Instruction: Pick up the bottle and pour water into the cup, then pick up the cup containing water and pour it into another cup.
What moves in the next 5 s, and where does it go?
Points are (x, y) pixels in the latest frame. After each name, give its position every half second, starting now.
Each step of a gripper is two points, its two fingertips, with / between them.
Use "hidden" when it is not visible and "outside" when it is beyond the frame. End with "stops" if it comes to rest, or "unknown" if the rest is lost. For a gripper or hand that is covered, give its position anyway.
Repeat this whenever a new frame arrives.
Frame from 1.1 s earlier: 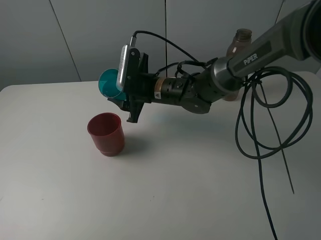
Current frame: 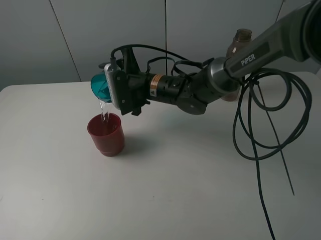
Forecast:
teal translucent cup: (107, 86) (103, 76) (102, 75) (101, 75) (100, 73) (111, 65) (141, 65) (159, 84) (163, 97) stops
black robot gripper: (107, 100)/(99, 66) (104, 91)/(94, 55) (106, 89)/(90, 57) (107, 88)/(87, 59) (102, 87)/(92, 58) (101, 77)/(116, 53) (123, 68)/(150, 59) (143, 87)/(168, 78) (148, 101)/(172, 91) (147, 101)/(174, 90) (151, 105)/(180, 90)

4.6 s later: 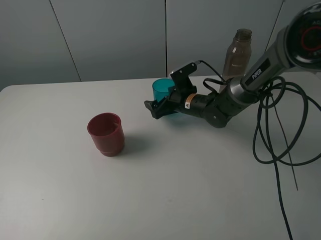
black robot gripper: (145, 103)/(177, 89) (154, 106)/(181, 90) (176, 91)/(206, 69) (247, 73)/(271, 56) outside outside outside outside outside outside outside

